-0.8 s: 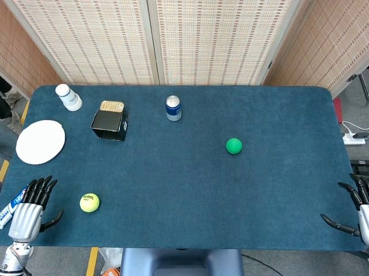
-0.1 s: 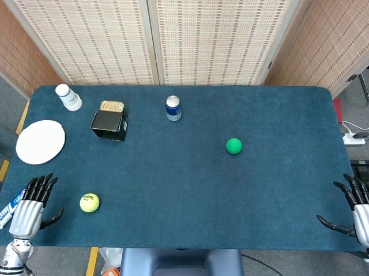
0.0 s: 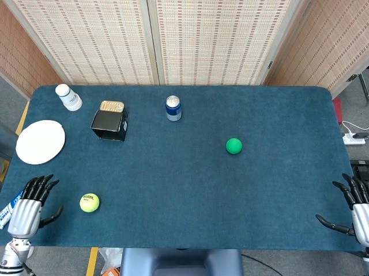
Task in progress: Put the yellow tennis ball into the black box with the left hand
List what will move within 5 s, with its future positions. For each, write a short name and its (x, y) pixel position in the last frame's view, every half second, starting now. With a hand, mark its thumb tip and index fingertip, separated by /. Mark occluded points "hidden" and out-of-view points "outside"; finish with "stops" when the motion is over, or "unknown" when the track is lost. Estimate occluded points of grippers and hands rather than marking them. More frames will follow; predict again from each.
yellow tennis ball: (89, 202) (89, 202) (89, 202) (89, 202) (90, 200) (94, 186) (101, 171) (104, 153) (104, 141) (109, 131) (110, 129)
left robot hand: (62, 207)/(59, 181) (61, 220)/(57, 209) (67, 232)/(63, 233) (97, 231)/(93, 232) (101, 217)/(96, 218) (105, 202)/(101, 203) (111, 185)/(106, 186) (116, 166)/(112, 167) (118, 160)/(114, 159) (118, 158)/(114, 141) (120, 158)/(116, 138)
right robot hand: (316, 215)/(333, 182) (316, 215)/(333, 182) (317, 215)/(333, 182) (317, 217)/(332, 183) (316, 218)/(331, 183) (315, 218)/(329, 183) (315, 216)/(329, 183) (315, 213)/(330, 181) (311, 214)/(326, 182) stops

